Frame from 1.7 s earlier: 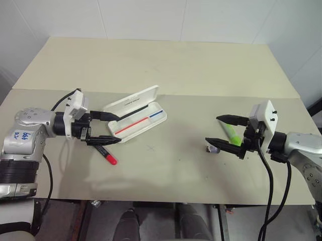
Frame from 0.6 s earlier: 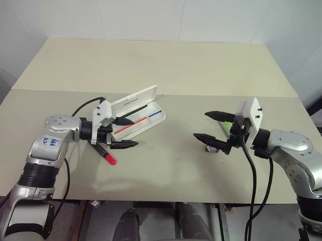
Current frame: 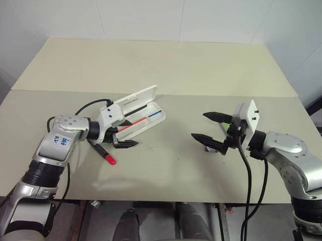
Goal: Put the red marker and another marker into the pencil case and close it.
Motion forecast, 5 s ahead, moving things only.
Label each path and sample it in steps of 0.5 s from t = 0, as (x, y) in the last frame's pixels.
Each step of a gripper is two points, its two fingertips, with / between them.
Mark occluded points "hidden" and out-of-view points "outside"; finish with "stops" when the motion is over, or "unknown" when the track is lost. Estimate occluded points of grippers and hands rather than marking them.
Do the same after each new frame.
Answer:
white pencil case: (134, 114) (133, 114) (132, 113) (133, 113) (137, 114) (155, 117) (169, 124) (169, 133) stops
left gripper: (132, 125)/(139, 143) (133, 125)/(137, 144) (134, 126)/(136, 145) (134, 127)/(136, 143) (134, 130)/(136, 134) (148, 133)/(149, 138) (158, 140)/(159, 145) (160, 148)/(160, 153) (165, 146)/(163, 160) (170, 138)/(166, 163) (160, 133)/(156, 159)
right gripper: (202, 114)/(191, 134) (202, 115)/(190, 135) (201, 115)/(190, 135) (202, 111)/(191, 132) (202, 111)/(191, 132) (214, 117)/(202, 136) (231, 127)/(219, 148) (232, 134)/(221, 156) (231, 130)/(219, 153) stops

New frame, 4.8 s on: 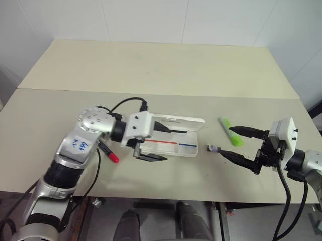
black marker with red cap: (103, 151) (103, 151) (103, 151) (105, 149) (107, 147) (108, 144) (117, 138) (139, 137) (160, 136) (169, 133) (171, 132)
left gripper: (171, 132)/(168, 159) (144, 135)/(138, 160) (117, 138)/(109, 161) (121, 141)/(112, 163) (124, 143)/(116, 161) (123, 143)/(119, 153) (131, 135)/(130, 143) (152, 134)/(151, 141) (174, 133)/(172, 140) (182, 129)/(181, 138) (184, 125)/(183, 138)

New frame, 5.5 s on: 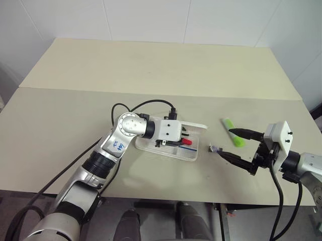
white pencil case: (170, 138) (169, 137) (168, 139) (168, 139) (168, 139) (164, 140) stops
green highlighter: (230, 131) (230, 131) (230, 131) (230, 131) (230, 131) (230, 131) (232, 130) (222, 94) (180, 115) (158, 138) (153, 140)
left gripper: (187, 131)/(184, 144) (188, 135)/(185, 141) (186, 141)/(187, 146) (192, 135)/(185, 163) (189, 118)/(182, 152) (167, 114)/(160, 145) (154, 107)/(150, 137) (145, 97)/(142, 127) (133, 94)/(133, 123) (128, 97)/(129, 125) (121, 97)/(122, 125)
right gripper: (228, 130)/(217, 151) (228, 129)/(217, 150) (228, 129)/(216, 150) (229, 130)/(217, 151) (242, 123)/(225, 137) (235, 124)/(219, 132) (233, 125)/(225, 128) (220, 84)/(211, 92) (177, 107)/(171, 118) (155, 131)/(151, 143) (150, 134)/(146, 145)

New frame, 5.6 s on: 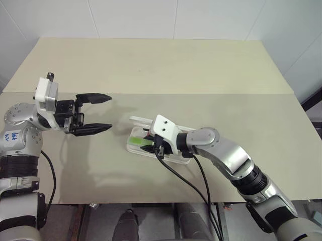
small purple-wrapped eraser: hidden hidden hidden hidden hidden hidden (209, 148) (207, 144) (200, 141) (182, 146) (180, 152)
left gripper: (112, 98)/(113, 126) (113, 99)/(113, 126) (111, 103)/(110, 130) (112, 111)/(108, 136) (115, 114)/(111, 138) (113, 115)/(109, 139) (112, 115)/(107, 140) (110, 113)/(106, 138) (111, 111)/(109, 136) (113, 111)/(111, 136) (114, 112)/(112, 136)
right gripper: (143, 138)/(140, 147) (145, 136)/(140, 154) (147, 134)/(142, 157) (155, 135)/(150, 160) (170, 140)/(165, 163) (187, 141)/(183, 158) (204, 143)/(201, 154) (210, 142)/(207, 148) (204, 140)/(200, 146) (186, 145)/(183, 151) (184, 147)/(181, 158)

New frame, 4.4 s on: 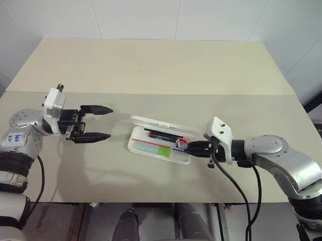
small purple-wrapped eraser: (183, 145) (180, 151) (183, 158) (183, 158) (183, 158) (183, 158) (183, 158) (183, 158) hidden hidden hidden
left gripper: (113, 111)/(111, 136) (114, 112)/(112, 137) (116, 109)/(114, 134) (120, 99)/(121, 121) (127, 98)/(127, 107) (140, 100)/(140, 102) (153, 112)/(153, 114) (157, 127)/(157, 129) (159, 136)/(157, 138) (160, 127)/(160, 133) (146, 108)/(144, 130)
right gripper: (187, 144)/(183, 150) (183, 148)/(181, 156) (188, 144)/(183, 165) (205, 143)/(203, 171) (216, 130)/(210, 158) (225, 124)/(218, 151) (236, 118)/(230, 146) (242, 116)/(237, 145) stops

